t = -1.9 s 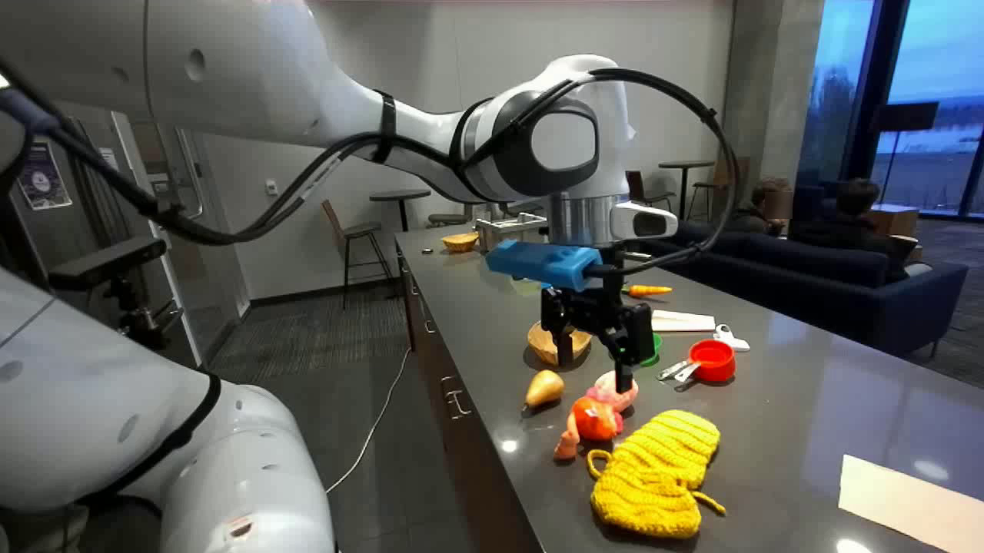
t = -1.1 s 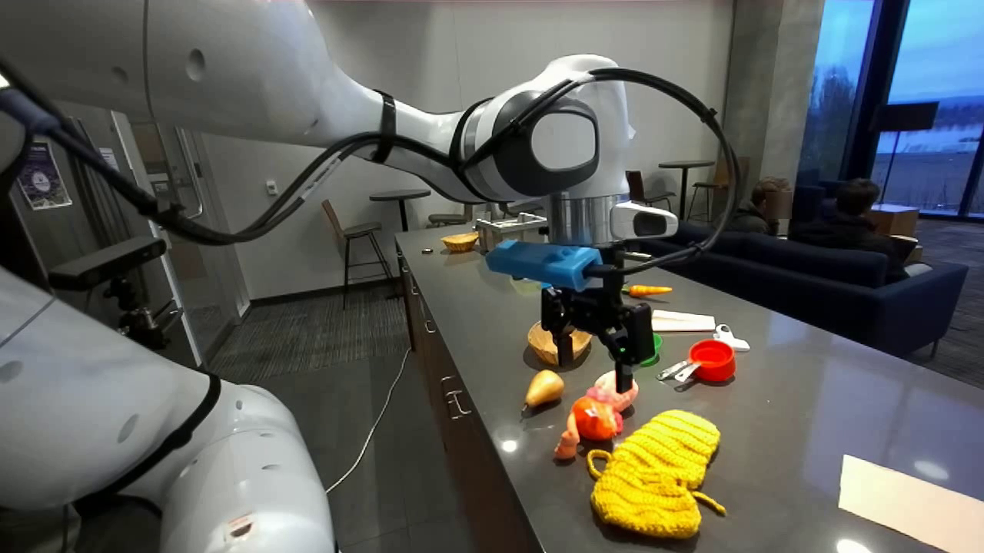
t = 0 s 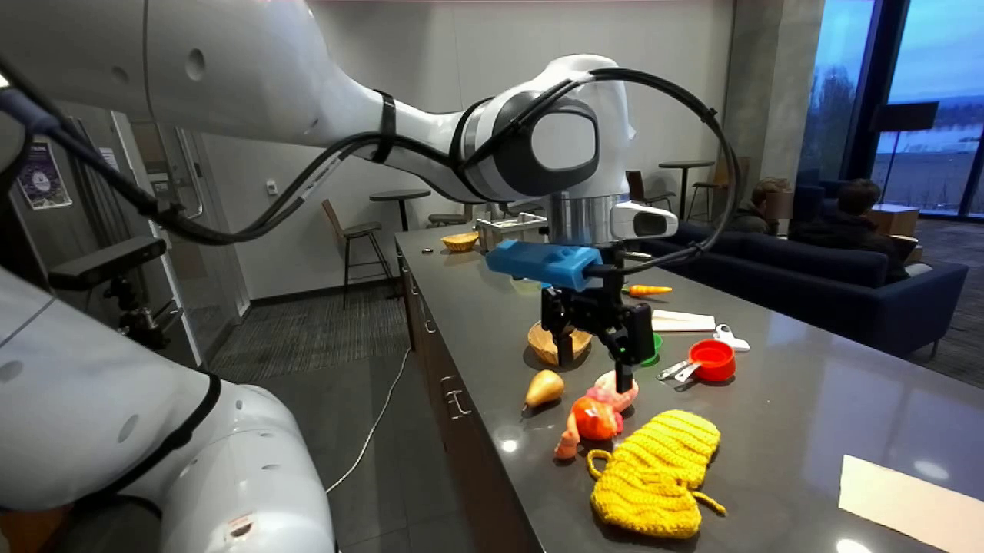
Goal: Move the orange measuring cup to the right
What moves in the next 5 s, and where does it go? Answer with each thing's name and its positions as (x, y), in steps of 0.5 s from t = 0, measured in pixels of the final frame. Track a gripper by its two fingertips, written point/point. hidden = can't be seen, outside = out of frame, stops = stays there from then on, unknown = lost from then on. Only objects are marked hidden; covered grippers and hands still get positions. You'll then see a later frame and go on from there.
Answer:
gripper: (626, 393)/(570, 369) (584, 360)/(534, 345) (513, 312)/(472, 301) (487, 282)/(453, 273) (489, 282)/(456, 273) (489, 282)/(456, 273) (494, 286)/(460, 278) (518, 287)/(484, 279) (557, 291)/(522, 284) (602, 287)/(566, 280) (628, 293)/(591, 286)

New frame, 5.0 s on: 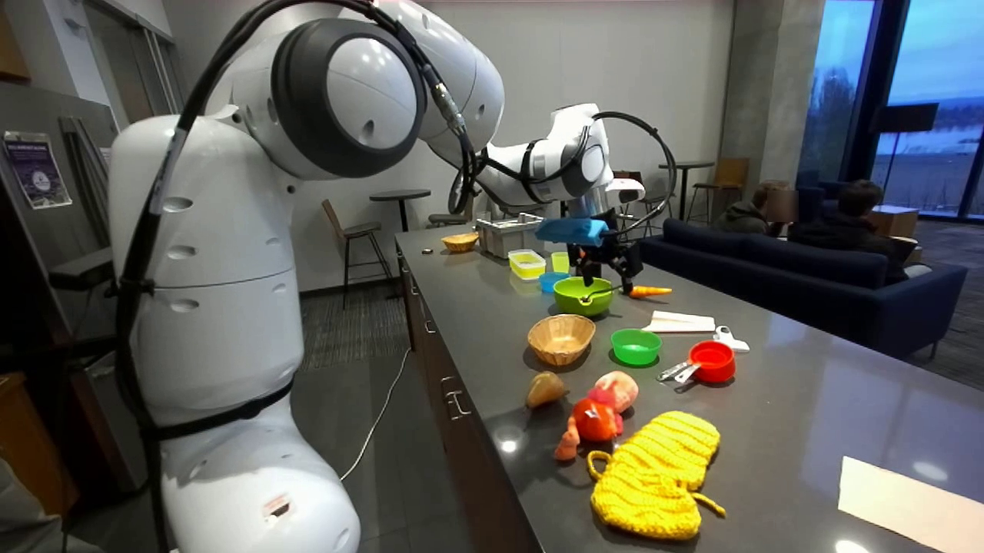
gripper: (628, 293)/(591, 286) (629, 295)/(592, 288) (633, 303)/(596, 295) (658, 312)/(619, 308) (674, 328)/(635, 322) (681, 338)/(642, 332) (692, 346)/(653, 341) (688, 357)/(650, 351) (694, 361)/(656, 355) (700, 362)/(662, 357) (714, 367)/(674, 362)

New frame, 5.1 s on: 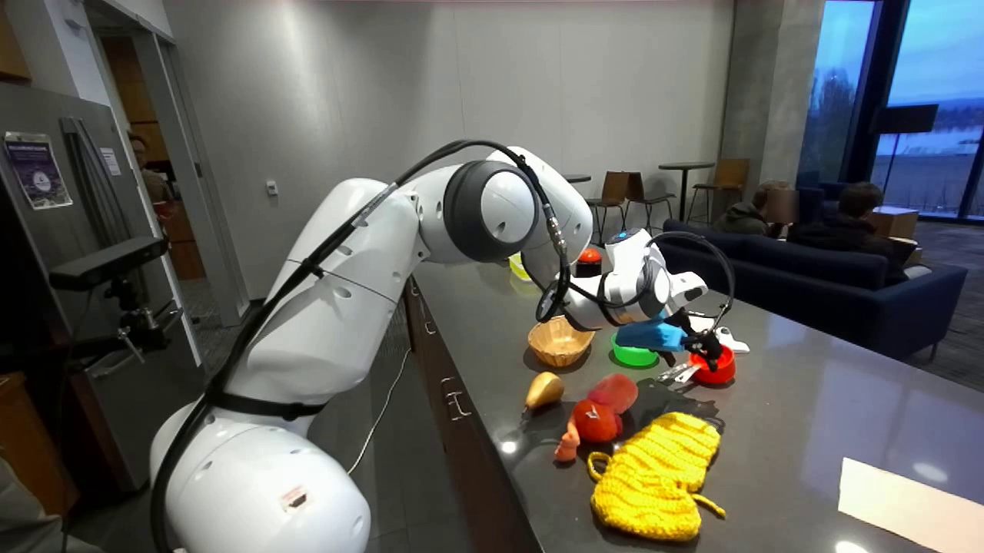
orange measuring cup: (707, 358) (707, 358) (709, 363) (704, 361) (704, 356) (699, 317) (753, 323) (816, 360) (877, 391) (893, 386) (900, 435)
gripper: (714, 368)/(674, 363) (717, 376)/(680, 372) (714, 380)/(698, 378) (707, 375)/(706, 375) (703, 366)/(702, 366) (696, 334)/(694, 334) (749, 342)/(747, 342) (805, 382)/(803, 381) (863, 413)/(861, 413) (875, 408)/(873, 408) (872, 450)/(870, 450)

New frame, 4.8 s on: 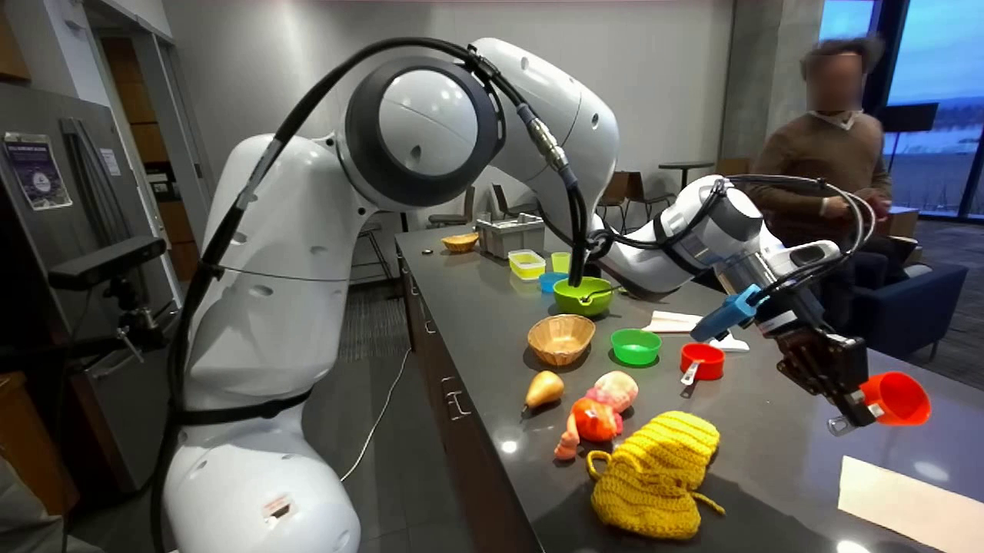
orange measuring cup: (889, 402) (918, 483) (936, 533) (954, 548) (964, 534) (967, 509) (970, 492) hidden hidden hidden hidden
gripper: (870, 425)/(868, 425) (885, 503)/(883, 503) outside outside outside (962, 533)/(960, 533) (955, 521)/(953, 521) (968, 536)/(966, 536) outside outside outside

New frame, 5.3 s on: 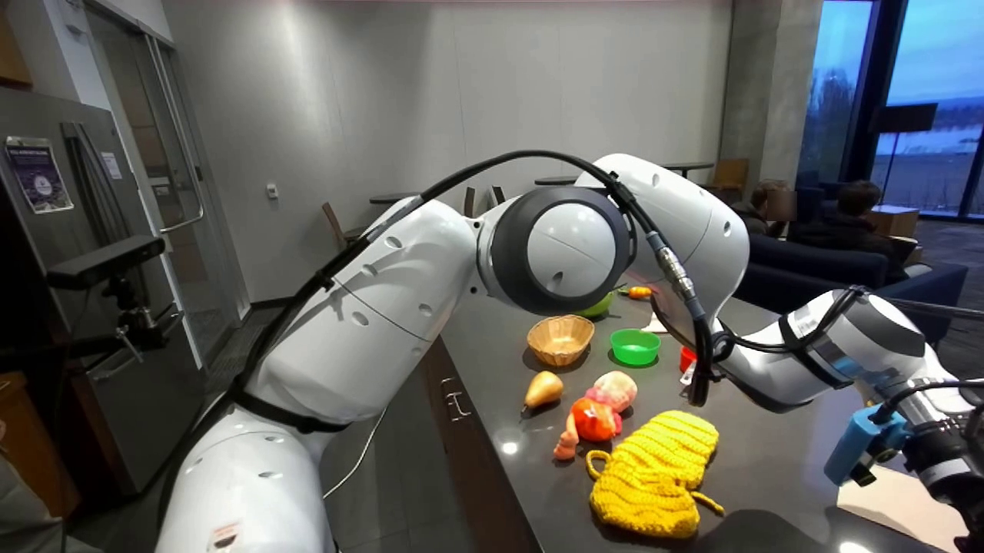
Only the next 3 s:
gripper: outside outside outside outside outside/(938, 470) (904, 382)/(825, 370) (779, 394)/(713, 371)

